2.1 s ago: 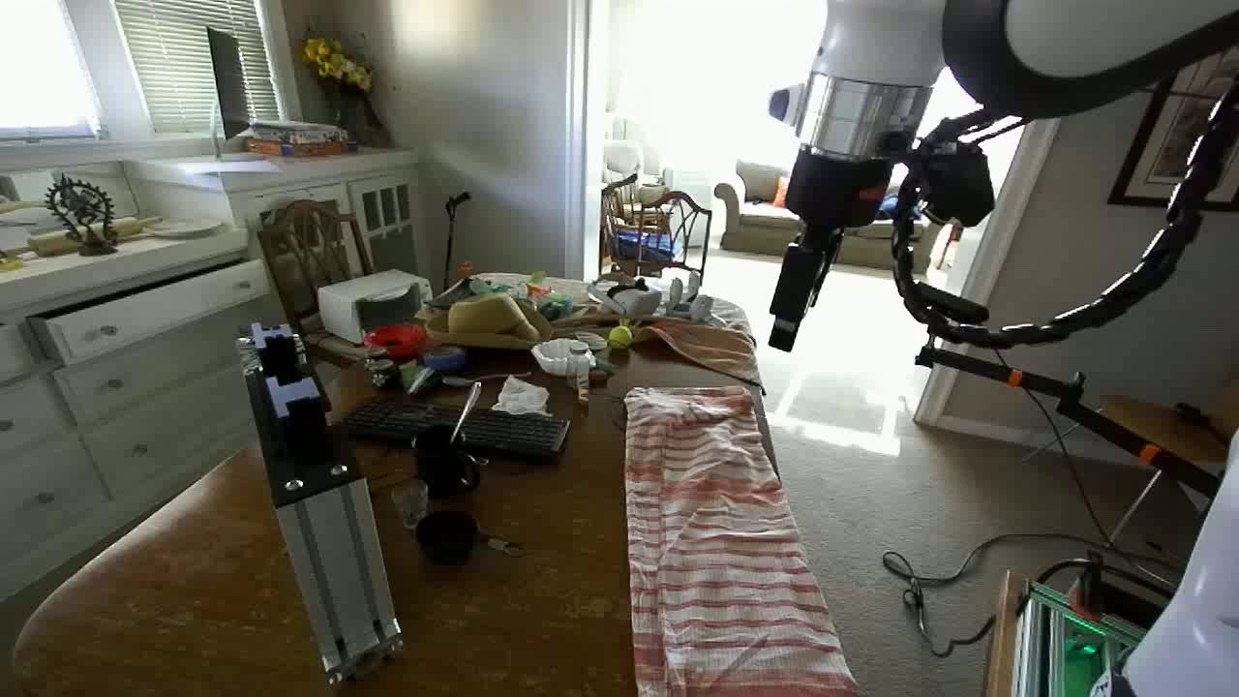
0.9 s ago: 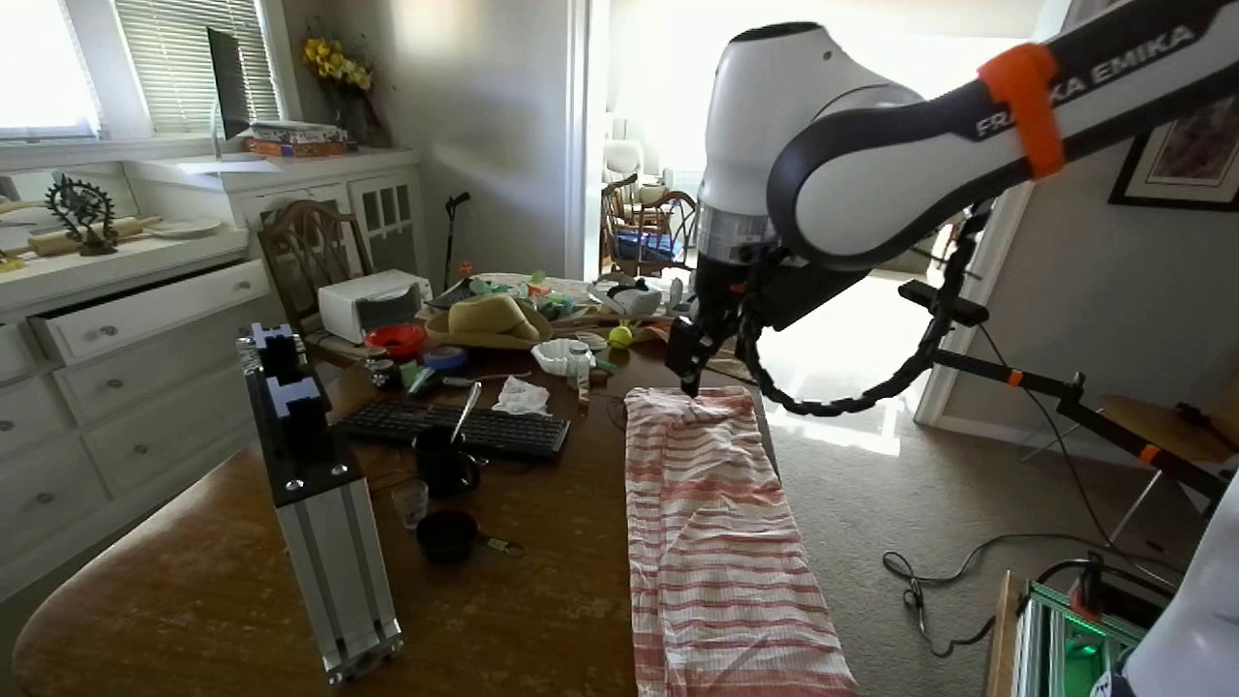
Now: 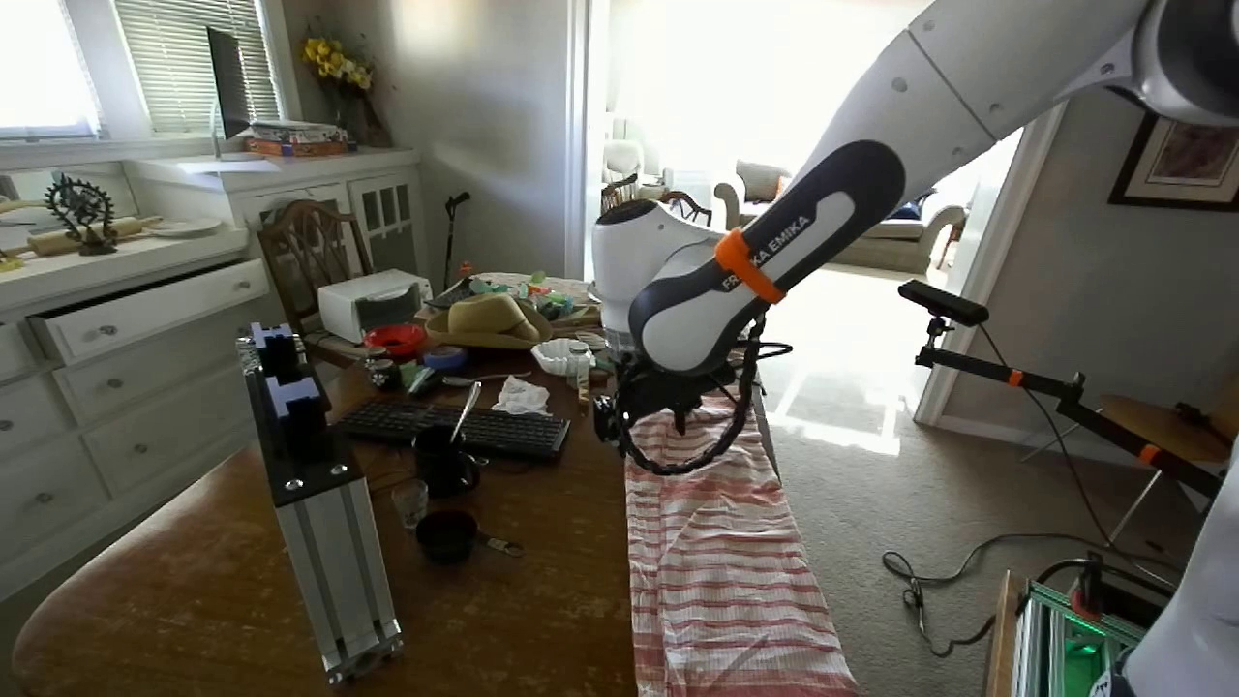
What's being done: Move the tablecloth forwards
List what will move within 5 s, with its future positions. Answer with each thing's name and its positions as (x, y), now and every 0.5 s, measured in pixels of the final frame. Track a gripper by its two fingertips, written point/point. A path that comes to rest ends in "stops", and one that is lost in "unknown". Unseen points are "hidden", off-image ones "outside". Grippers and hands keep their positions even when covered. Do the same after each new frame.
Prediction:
red and white striped cloth: (720, 548) (720, 548) (720, 548) (720, 548) (720, 548) (720, 548) (720, 548) (720, 548) (718, 548) (714, 548) (685, 546)
gripper: (678, 431)/(625, 452) (685, 471)/(634, 487) (684, 475)/(633, 490) (673, 484)/(622, 498) (654, 507)/(610, 518) (650, 512)/(612, 522) (654, 516)/(619, 526) (655, 517)/(626, 525) (646, 519)/(636, 521) (634, 513)/(633, 514) (602, 483)/(602, 483)

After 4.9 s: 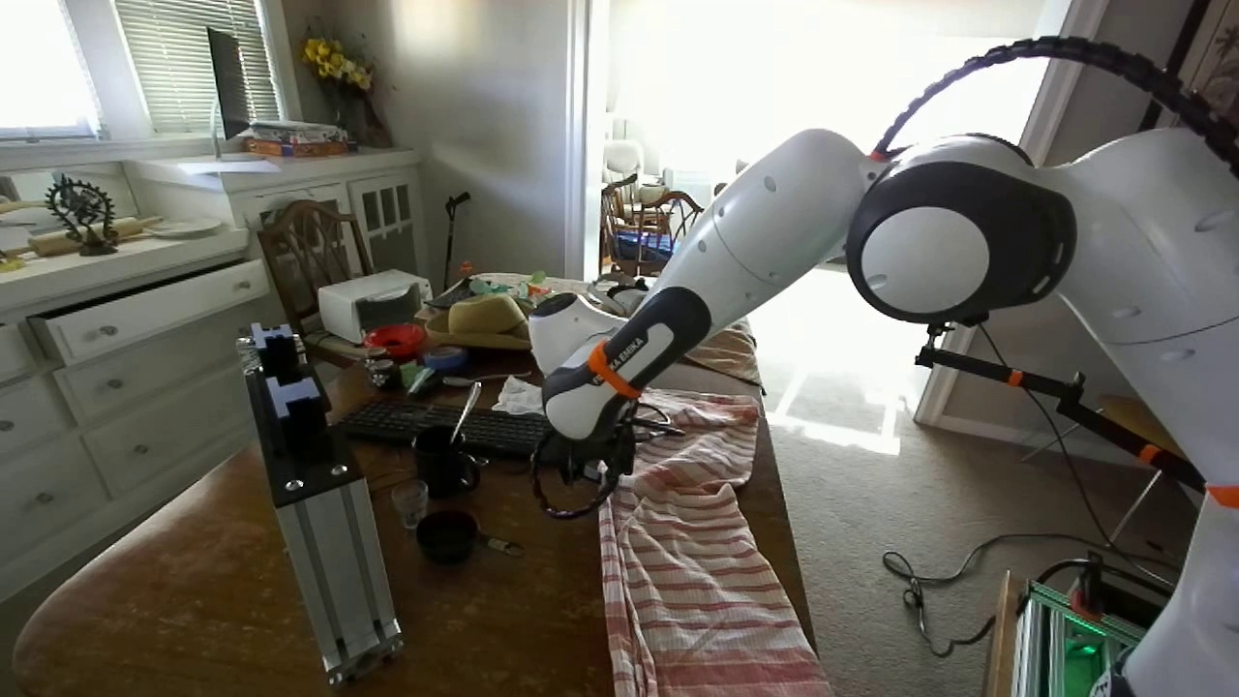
red and white striped cloth: (689, 546) (658, 546) (645, 545) (632, 545) (621, 544) stops
gripper: (606, 487)/(606, 487) (578, 462)/(578, 462) (556, 458)/(555, 458) (539, 450)/(539, 450) (557, 437)/(535, 437) (643, 410)/(599, 407) (692, 403)/(649, 403) (706, 382)/(667, 388) (697, 375)/(659, 382) (684, 374)/(650, 382) (684, 384)/(650, 388)

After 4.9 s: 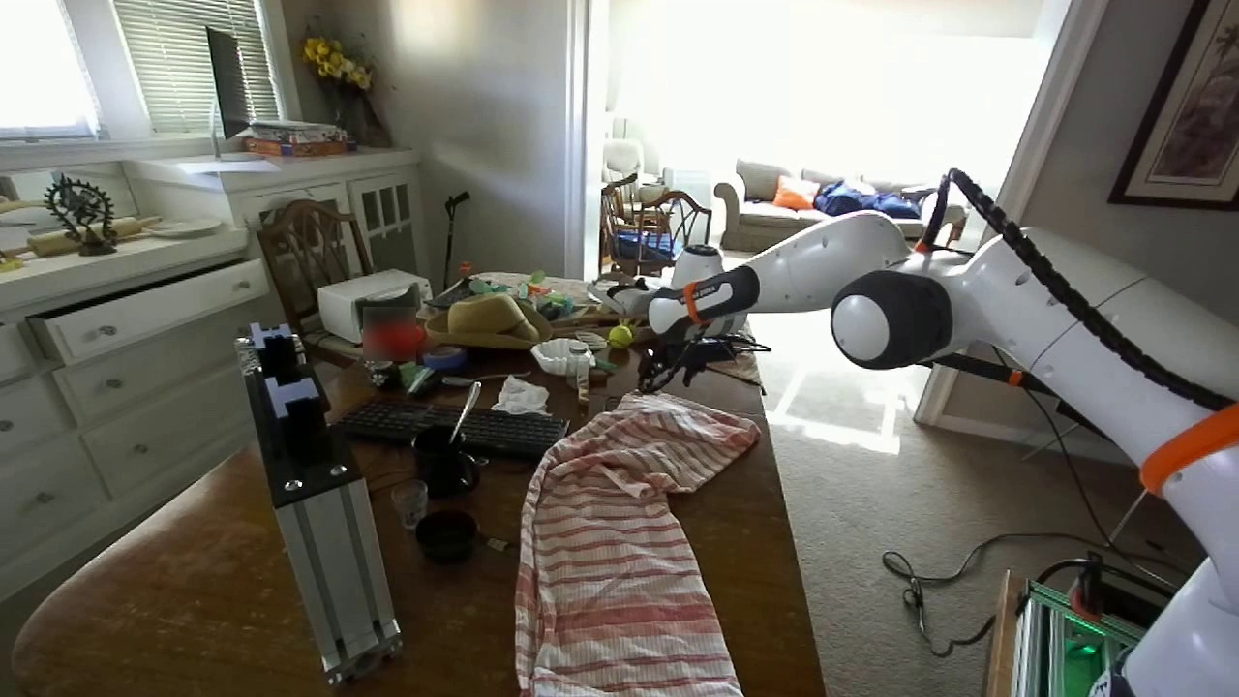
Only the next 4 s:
gripper: (686, 385)/(651, 390) (677, 386)/(643, 389) (666, 396)/(641, 398) (657, 402)/(653, 403) (636, 396)/(635, 396) (619, 379)/(618, 379) (615, 367)/(614, 367) (615, 349)/(607, 348) (627, 343)/(598, 340)

